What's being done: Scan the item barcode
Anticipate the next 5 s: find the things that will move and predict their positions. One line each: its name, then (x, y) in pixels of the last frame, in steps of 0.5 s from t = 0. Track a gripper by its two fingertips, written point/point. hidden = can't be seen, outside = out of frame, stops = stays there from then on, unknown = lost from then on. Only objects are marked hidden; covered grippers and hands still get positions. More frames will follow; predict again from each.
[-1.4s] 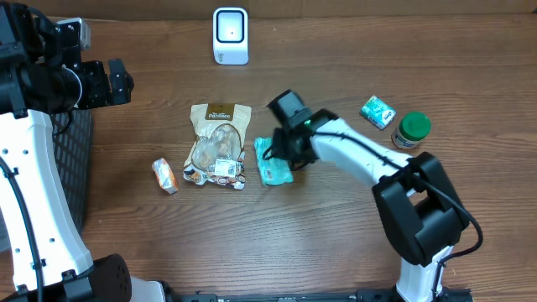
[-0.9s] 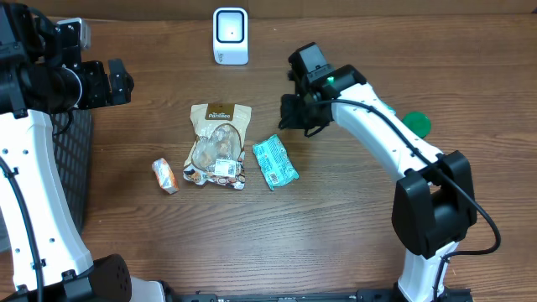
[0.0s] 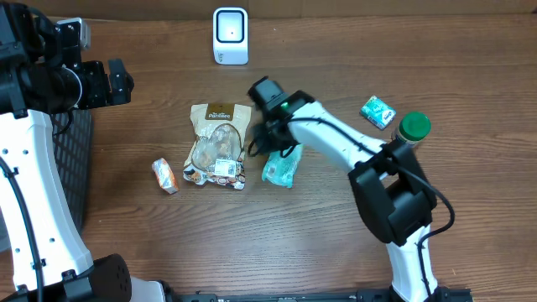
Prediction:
teal wipes packet: (283, 163) (284, 162) (286, 162) (288, 162) (288, 162) (288, 162) (288, 161) (288, 160) (302, 137) (313, 118) (303, 63)
robot's right gripper: (271, 145)/(271, 145) (298, 139)/(299, 139) (320, 109)/(327, 110) (322, 114)/(351, 114) (313, 143)/(335, 141) (296, 157)/(314, 154) (302, 160)/(306, 159) (301, 159)/(301, 159) (319, 133)/(319, 133) (332, 135)/(332, 135) (318, 66)/(318, 66)

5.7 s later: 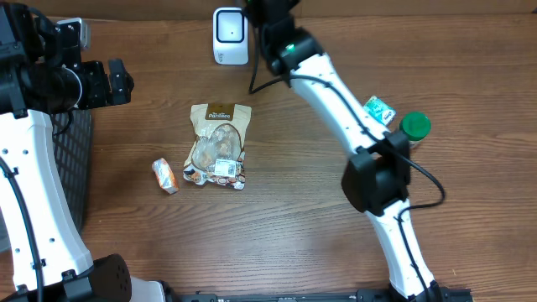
teal wipes packet: hidden (251, 4) (243, 9) (245, 14) (265, 18) (325, 47) (363, 94) (364, 125) (363, 131) stops
robot's right gripper: outside (254, 4)/(254, 4) (244, 11)/(244, 11) (239, 12)/(239, 12) (254, 14)/(254, 14) (365, 54)/(365, 54) (368, 107)/(368, 107) (374, 110)/(400, 116) (290, 96)/(313, 98) (197, 150)/(218, 147) (191, 185)/(213, 181)

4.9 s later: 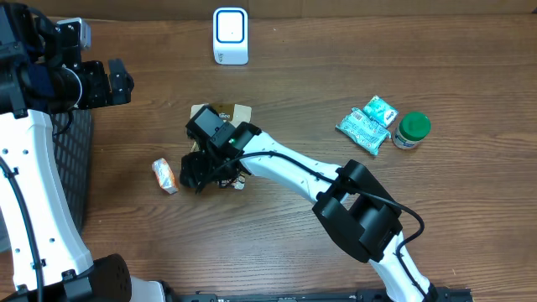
beige and brown snack pouch: (218, 145) (218, 145) (217, 144) (216, 144) (213, 145) (214, 145) (215, 146) (222, 148) (244, 152) (265, 156) (261, 150)
robot's right gripper: (186, 182)/(207, 177) (229, 185)/(254, 180) (248, 127)/(271, 125) (175, 175)/(193, 170) (225, 186)/(244, 182) (280, 130)/(302, 130) (192, 138)/(213, 135) (177, 159)/(200, 154) (220, 178)/(245, 172) (283, 158)/(310, 155) (307, 175)/(333, 174)

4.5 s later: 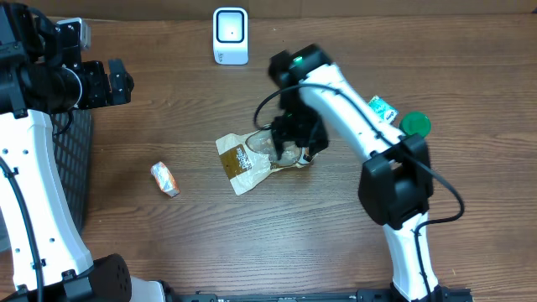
beige and brown snack pouch: (265, 156) (261, 150) (256, 145) (252, 139) (252, 139) (252, 139) (252, 139) (252, 139) (255, 139) stops
robot's left gripper: (84, 91)/(133, 82) (84, 91)/(133, 82) (84, 91)/(133, 82) (84, 91)/(133, 82) (89, 88)/(134, 74) (176, 95)/(176, 95) (227, 122)/(227, 122) (236, 135)/(236, 135) stops
robot's right gripper: (283, 158)/(310, 155) (307, 175)/(333, 174) (295, 135)/(317, 133) (282, 124)/(304, 122) (330, 78)/(361, 80) (328, 83)/(357, 87) (317, 101)/(343, 107) (309, 110)/(334, 115) (306, 110)/(330, 115) (305, 112)/(326, 117) (298, 127)/(316, 133)

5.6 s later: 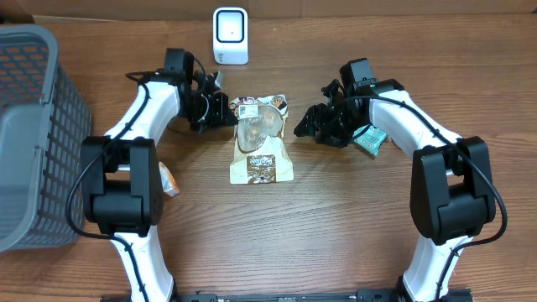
beige and brown snack pouch: (261, 139) (261, 139) (261, 142) (261, 142) (258, 143) (258, 143) (266, 119) (258, 121) (268, 63) (267, 38) (260, 35)
robot's left gripper: (237, 121)/(237, 121) (251, 119)/(251, 119) (249, 128)/(250, 128) (249, 129)/(249, 129) (246, 130)/(246, 130) (202, 87)/(202, 87) (153, 83)/(153, 83) (118, 92)/(144, 85) (103, 95)/(145, 86) stops
robot's right gripper: (297, 134)/(315, 140) (297, 134)/(315, 141) (296, 134)/(314, 141) (261, 145)/(280, 151) (258, 153)/(264, 155) (261, 157)/(261, 157) (267, 136)/(267, 136) (262, 143)/(262, 143) (268, 100)/(268, 100) (286, 20)/(286, 20) (276, 14)/(276, 14)

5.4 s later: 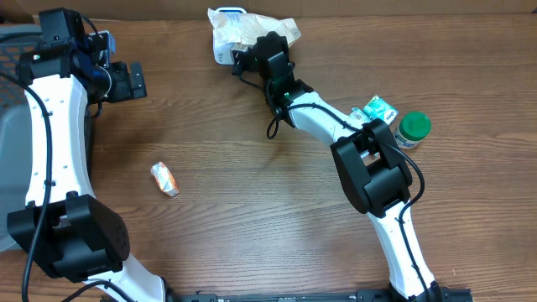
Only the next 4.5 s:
beige and brown snack pouch: (253, 32) (252, 28) (263, 15) (309, 41) (348, 104) (366, 124) (374, 133) stops
robot's right gripper: (273, 36)/(273, 36) (275, 32)/(275, 32) (270, 36)/(270, 36) (309, 64)/(309, 64) (343, 124)/(343, 124) (360, 134)/(376, 132) (375, 102)/(412, 109) (292, 87)/(324, 85) (213, 132)/(240, 124) (178, 152)/(204, 138)

